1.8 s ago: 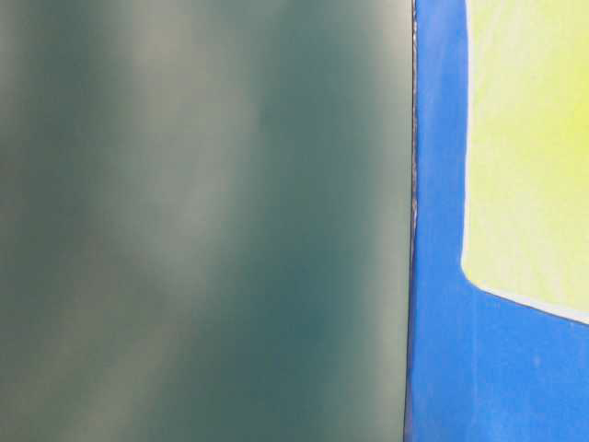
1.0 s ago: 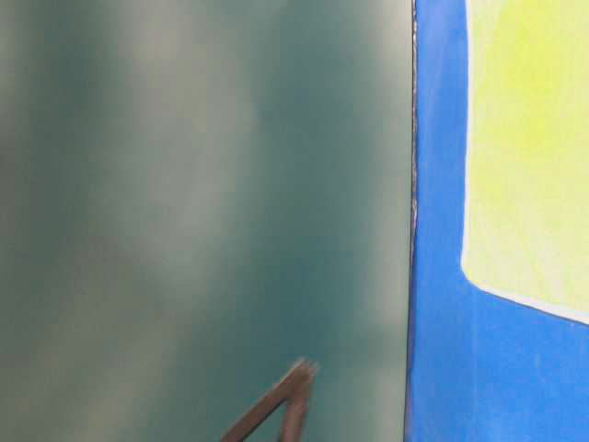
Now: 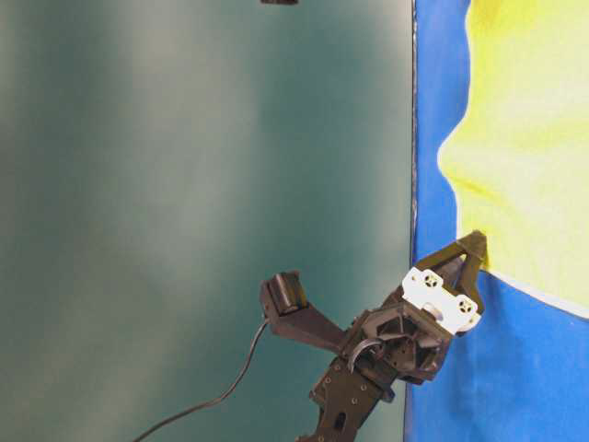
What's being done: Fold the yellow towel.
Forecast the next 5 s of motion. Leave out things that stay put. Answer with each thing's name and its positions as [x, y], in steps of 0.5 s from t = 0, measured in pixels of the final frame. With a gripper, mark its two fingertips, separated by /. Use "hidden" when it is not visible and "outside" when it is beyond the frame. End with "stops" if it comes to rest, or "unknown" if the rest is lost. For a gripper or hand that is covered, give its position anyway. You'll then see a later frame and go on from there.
yellow towel: [528, 150] [526, 150] [512, 152] [518, 155] [546, 155] [558, 154] [562, 158] [563, 160] [563, 161] [563, 160] [563, 154]
robot's left gripper: [459, 262]/[488, 236] [477, 258]/[483, 254] [417, 256]/[422, 253] [427, 248]/[432, 246] [523, 253]/[534, 255] outside outside [466, 233]/[539, 262] [492, 241]/[551, 245] [533, 247]/[578, 248] [569, 252]/[581, 254]

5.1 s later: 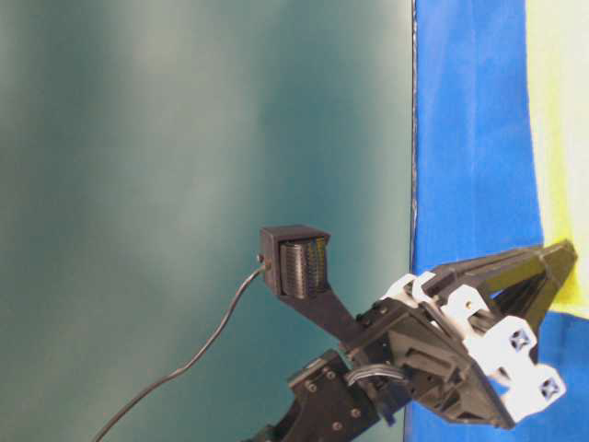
yellow towel: [563, 152] [488, 168] [472, 170] [428, 155] [434, 110] [433, 65] [464, 75] [494, 86] [525, 97] [529, 121] [532, 141]
robot's left gripper: [567, 255]/[579, 257] [394, 258]/[400, 260] [380, 273]/[385, 275] [340, 214]/[346, 219] [341, 79]/[349, 78] [349, 3]/outside outside [567, 30]/[581, 23] [584, 88]/outside [582, 96]/outside [436, 299]/[479, 353]
robot's right gripper: outside outside outside [308, 59]/[306, 53] [296, 160]/[294, 151] [297, 111]/[295, 102] [315, 25]/[312, 18] [387, 128]/[381, 119] [393, 163]/[387, 154] [395, 172]/[376, 147] [356, 143]/[343, 119]

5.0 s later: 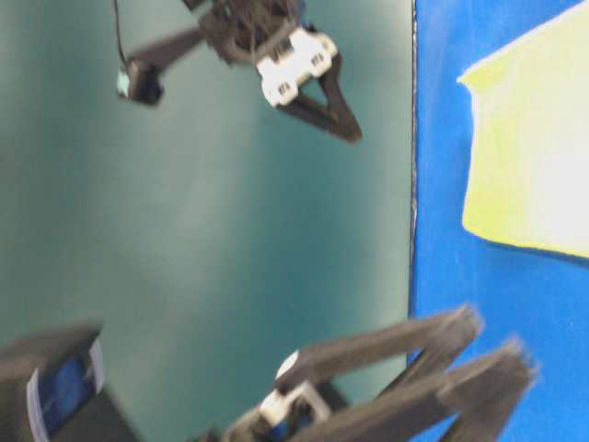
yellow towel: [532, 141] [532, 141] [532, 141] [532, 141] [532, 141] [532, 141] [531, 142] [531, 143] [525, 143] [510, 143] [516, 141]
robot's left gripper: [435, 300]/[477, 354] [284, 337]/[283, 376] [273, 369]/[274, 403] [270, 366]/[270, 398] [267, 306]/[268, 294] [412, 231]/[436, 201] [460, 217]/[483, 192] [470, 209]/[477, 202] [419, 204]/[425, 199] [406, 207]/[412, 202] [480, 223]/[490, 223]
robot's right gripper: [355, 142]/[343, 118] [301, 19]/[300, 16] outside outside [326, 21]/[323, 8] [458, 96]/[438, 74] [499, 92]/[476, 70] [501, 92]/[492, 83] [450, 87]/[443, 78] [431, 79]/[425, 70] [484, 30]/[477, 25]

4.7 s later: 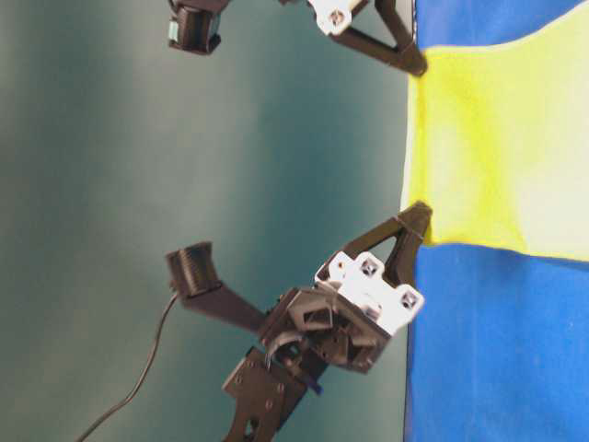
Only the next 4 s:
yellow towel: [503, 144] [526, 139] [549, 134] [562, 131] stops
robot's left gripper: [421, 209]/[428, 206] [521, 226]/[535, 228] outside outside [483, 239]/[537, 264] [195, 418]/outside outside outside outside
robot's right gripper: [436, 67]/[430, 59] outside outside outside [574, 19]/[538, 37] outside/[241, 11] outside outside outside

